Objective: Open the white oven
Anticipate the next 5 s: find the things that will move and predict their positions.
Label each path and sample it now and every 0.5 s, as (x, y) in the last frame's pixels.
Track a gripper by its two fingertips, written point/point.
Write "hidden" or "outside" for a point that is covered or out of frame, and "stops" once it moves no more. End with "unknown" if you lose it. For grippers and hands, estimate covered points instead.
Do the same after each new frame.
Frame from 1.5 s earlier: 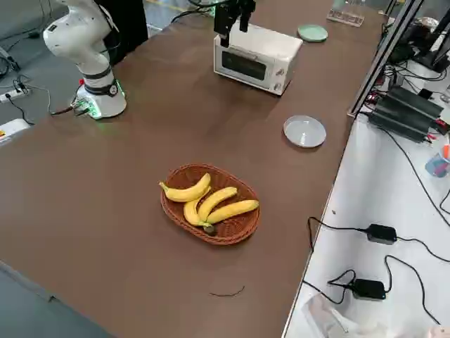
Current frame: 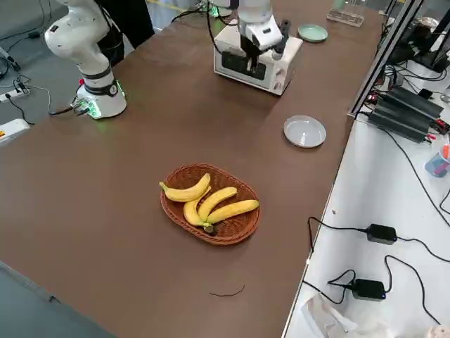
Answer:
white toaster oven: (257, 58) (257, 58) (257, 58) (257, 58) (257, 58) (256, 58) (256, 59) (254, 62) (252, 64) stops
left gripper: (250, 71)/(254, 73) (246, 65)/(250, 66) (244, 59)/(248, 60) (242, 55)/(247, 56) (239, 59)/(244, 60) (235, 68)/(240, 69) (230, 81)/(235, 82) (224, 107)/(229, 108) (218, 133)/(223, 135) (218, 113)/(223, 115) (219, 82)/(223, 83)
right gripper: outside outside (264, 22)/(266, 22) (260, 27)/(262, 28) (258, 30)/(261, 30) (258, 30)/(261, 30) (259, 29)/(262, 29) (262, 25)/(265, 25) (265, 21)/(268, 21) outside outside

